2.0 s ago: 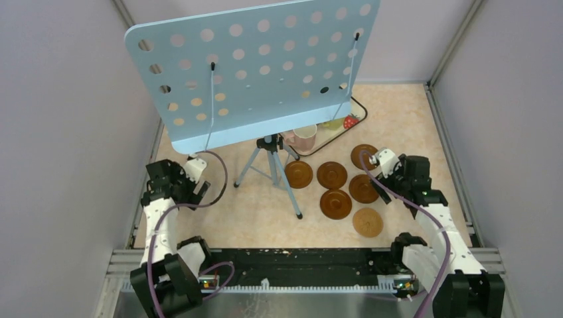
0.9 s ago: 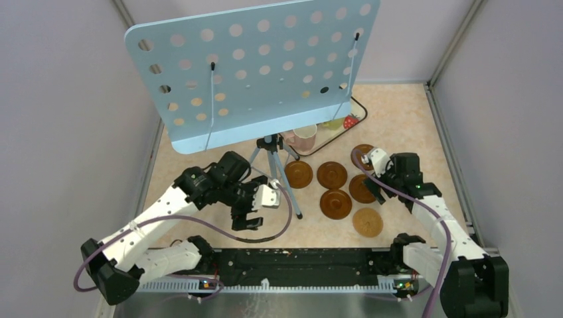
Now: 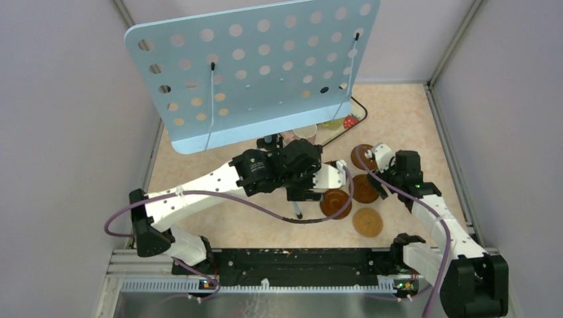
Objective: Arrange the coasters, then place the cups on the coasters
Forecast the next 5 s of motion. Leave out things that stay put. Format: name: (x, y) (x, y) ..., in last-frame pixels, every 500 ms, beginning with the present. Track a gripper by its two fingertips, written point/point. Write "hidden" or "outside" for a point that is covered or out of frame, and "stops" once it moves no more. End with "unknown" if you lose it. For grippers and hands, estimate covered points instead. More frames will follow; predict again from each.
light blue music stand: (255, 88) (254, 88) (240, 85) (204, 79) (165, 71) (139, 66) (123, 63) (114, 62) stops
robot's left gripper: (304, 159)/(306, 189) (298, 150)/(304, 177) (282, 148)/(289, 173) (260, 139)/(269, 163) (238, 133)/(247, 157) (219, 129)/(228, 153) (201, 132)/(210, 155) (206, 131)/(215, 155) (263, 144)/(271, 167) (276, 154)/(286, 174) (282, 156)/(292, 175)
robot's right gripper: (381, 185)/(401, 171) (381, 185)/(402, 170) (381, 185)/(402, 170) (381, 185)/(402, 170) (381, 185)/(401, 170) (381, 185)/(401, 170) (380, 185)/(401, 171) (379, 186)/(399, 171) (367, 171)/(387, 156) (360, 153)/(379, 135) (355, 163)/(371, 145)

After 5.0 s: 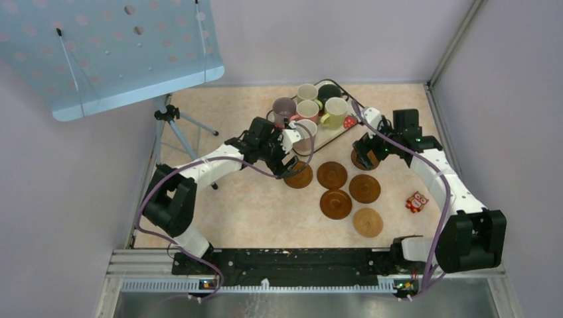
dark brown coaster: (297, 174) (297, 174) (294, 176) (284, 180) (270, 182) (256, 182) stops
dark brown coaster: (332, 175) (332, 175) (331, 175) (330, 176) (321, 177) (306, 181) (297, 182) (291, 180) stops
robot's left gripper: (282, 154)/(292, 173) (287, 159)/(298, 176) (287, 163)/(297, 177) (271, 171)/(278, 181) (251, 170)/(258, 180) (238, 173)/(245, 182) (230, 176)/(238, 186) (234, 173)/(242, 187) (277, 168)/(283, 187) (323, 180)/(326, 199) (332, 182)/(334, 201)
robot's right gripper: (356, 160)/(373, 143) (342, 168)/(357, 155) (331, 173)/(345, 161) (323, 180)/(330, 171) (313, 176)/(318, 168) (290, 183)/(294, 175) (279, 180)/(283, 173) (276, 182)/(282, 172) (316, 162)/(324, 152) (363, 185)/(370, 178) (368, 191)/(375, 186)

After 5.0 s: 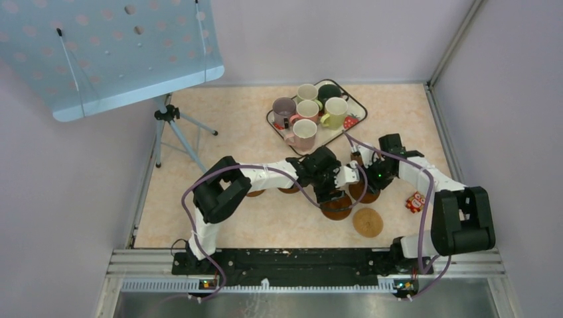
dark brown coaster: (335, 204) (328, 192) (324, 184) stops
dark brown coaster: (365, 157) (365, 157) (365, 157) (365, 157) (369, 158) (379, 162) (386, 173) (392, 182) stops
robot's left gripper: (331, 182)/(334, 201) (323, 170)/(326, 184) (322, 162)/(327, 178) (352, 159)/(355, 178) (361, 169)/(364, 187) (355, 161)/(359, 178) (352, 159)/(357, 176) (359, 167)/(364, 186) (356, 162)/(361, 179) (355, 158)/(362, 178) (342, 152)/(351, 174)
robot's right gripper: (368, 191)/(374, 185) (358, 183)/(364, 178) (354, 177)/(361, 173) (361, 157)/(369, 154) (370, 159)/(379, 156) (382, 166)/(391, 163) (390, 181)/(399, 177) (395, 191)/(403, 187) (397, 192)/(406, 188) (393, 185)/(407, 180) (382, 197)/(394, 187)

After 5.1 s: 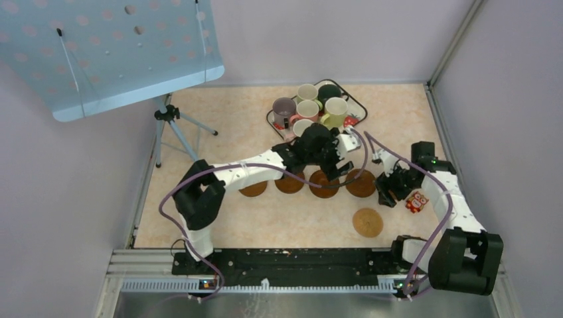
light wooden coaster: (368, 222) (368, 222) (376, 221) (391, 221) (398, 222) (398, 222) (398, 222) (413, 220) (425, 206) (434, 183) (437, 179)
small red owl figure: (416, 202) hidden hidden (416, 202) hidden (416, 202) (416, 202) hidden hidden (422, 158) (422, 158)
robot's left gripper: (338, 150)/(347, 172) (308, 144)/(321, 164) (301, 142)/(315, 160) (301, 141)/(314, 160) (300, 141)/(313, 159) (297, 139)/(311, 157) (292, 140)/(306, 157) (289, 139)/(304, 156) (288, 139)/(302, 156) (287, 137)/(302, 154) (288, 134)/(302, 151)
robot's right gripper: (380, 202)/(390, 191) (370, 222)/(376, 207) (372, 221)/(376, 210) (403, 224)/(407, 215) (423, 225)/(428, 218) (407, 213)/(411, 205) (398, 223)/(401, 216) (416, 221)/(420, 215) (430, 208)/(435, 202) (436, 182)/(443, 177) (437, 181)/(442, 176)

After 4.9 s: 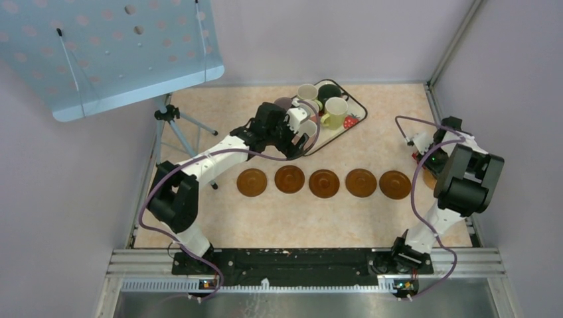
dark green mug: (330, 94) (330, 94) (330, 94) (330, 94) (330, 94) (330, 94) (330, 94) (332, 98) (337, 105) stops
yellow-green mug: (334, 112) (334, 112) (334, 112) (334, 112) (334, 112) (334, 112) (334, 113) (333, 117) (332, 123) stops
pale pink mug: (303, 135) (303, 135) (303, 135) (303, 135) (303, 135) (303, 135) (302, 135) (298, 135) (291, 133) stops
robot's left gripper: (288, 134)/(303, 151) (288, 134)/(303, 151) (288, 134)/(303, 151) (288, 134)/(302, 152) (267, 131)/(282, 146) (260, 132)/(277, 145) (256, 134)/(272, 148) (255, 135)/(271, 149) (254, 138)/(271, 153) stops
robot's right gripper: (436, 179)/(443, 174) (438, 186)/(443, 181) (435, 195)/(440, 190) (431, 174)/(444, 164) (385, 140)/(399, 131) (367, 102)/(378, 98) (355, 111)/(362, 108) (363, 116)/(364, 116) (374, 136)/(374, 136) (377, 150)/(380, 150) (363, 122)/(375, 120)

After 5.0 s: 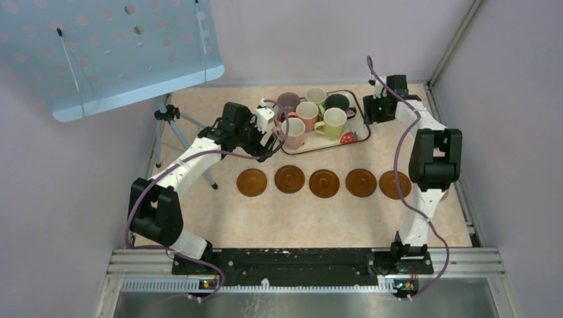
strawberry print tray: (322, 122) (322, 122) (323, 122) (330, 126) (334, 128) stops
dark green mug: (338, 105) (338, 105) (339, 106) (348, 113) (353, 116) (353, 116) (353, 116) (352, 115) (356, 111) (361, 95) (319, 111)
yellow-green mug: (333, 124) (333, 124) (333, 125) (339, 130) (343, 133) stops
coral pink mug: (306, 116) (306, 116) (306, 116) (314, 119) (318, 120) (318, 120) (318, 120) (318, 120) (318, 120) (318, 120) hidden
purple mug: (289, 105) (289, 105) (290, 105) (298, 106) (304, 106) stops
pale green mug: (316, 99) (316, 99) (317, 100) (326, 103) (332, 105) (332, 105) (332, 105) (332, 105) (332, 105) (332, 105) hidden
robot's left gripper: (256, 139)/(272, 154) (255, 140)/(271, 154) (254, 138)/(271, 153) (254, 139)/(271, 153) (257, 139)/(272, 155) (259, 137)/(272, 155) (257, 137)/(271, 154) (254, 134)/(269, 152) (252, 133)/(267, 151) (247, 132)/(265, 149) (235, 133)/(255, 148)
robot's right gripper: (364, 123)/(376, 120) (361, 127)/(369, 125) (365, 129)/(366, 129) (375, 141)/(376, 141) (378, 143)/(387, 142) (370, 131)/(380, 124) (362, 128)/(367, 122) (361, 128)/(363, 126) (364, 127)/(366, 125) (373, 106)/(375, 104) (328, 121)/(330, 119)

